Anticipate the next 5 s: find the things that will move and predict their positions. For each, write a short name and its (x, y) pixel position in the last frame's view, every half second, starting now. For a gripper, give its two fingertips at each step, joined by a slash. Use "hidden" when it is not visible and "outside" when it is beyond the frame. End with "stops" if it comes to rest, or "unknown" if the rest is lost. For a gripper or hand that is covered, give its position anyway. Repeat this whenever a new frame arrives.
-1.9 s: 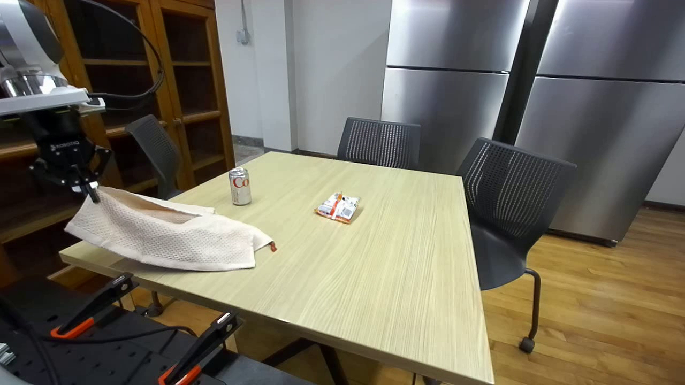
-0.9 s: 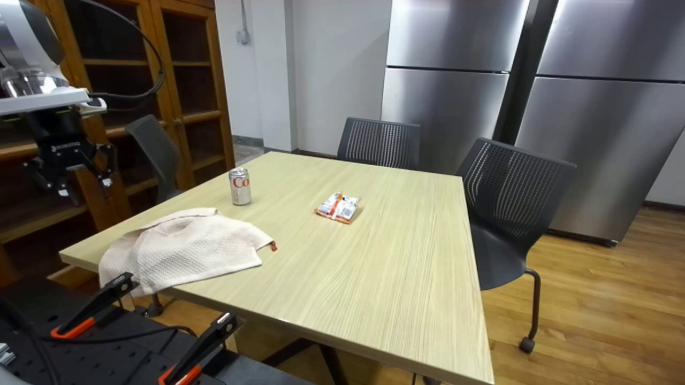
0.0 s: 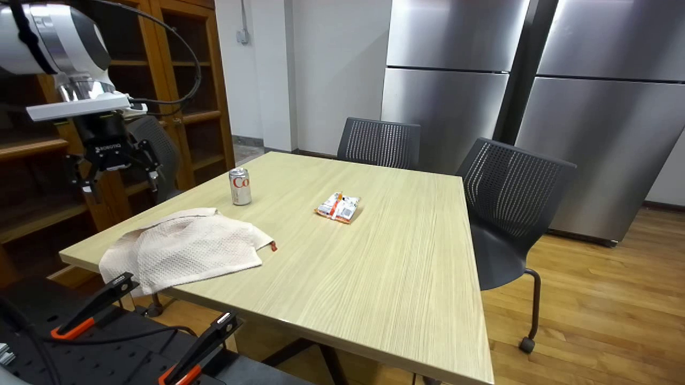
gripper: (153, 189)/(104, 201) (170, 194)/(125, 199) (175, 201)/(137, 200) (187, 209)/(155, 205) (193, 212)/(166, 207) (197, 216)/(173, 210) (198, 221)/(176, 213) (200, 221)/(178, 213) (196, 222)/(186, 218) (199, 222)/(188, 218) (207, 218)/(187, 209)

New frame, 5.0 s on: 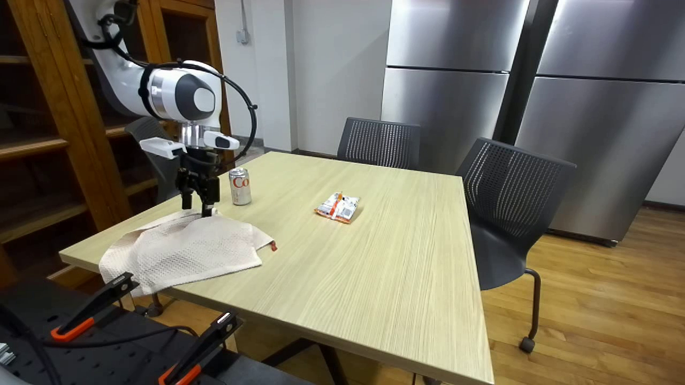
gripper: (207, 218)/(187, 209) (210, 215)/(190, 207) (206, 215)/(195, 211) (200, 214)/(200, 213) (196, 208)/(195, 208) (186, 199)/(186, 199) (180, 199)/(179, 198) (181, 203)/(174, 200) (188, 200)/(169, 193) (194, 196)/(172, 188) (206, 193)/(180, 187)

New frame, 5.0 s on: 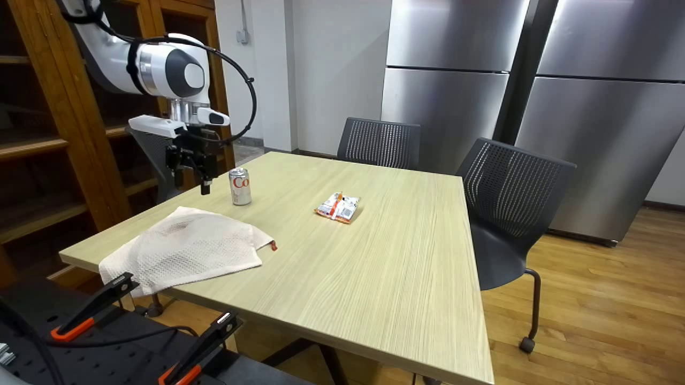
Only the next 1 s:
gripper: (206, 193)/(180, 187) (227, 192)/(198, 186) (248, 192)/(215, 187)

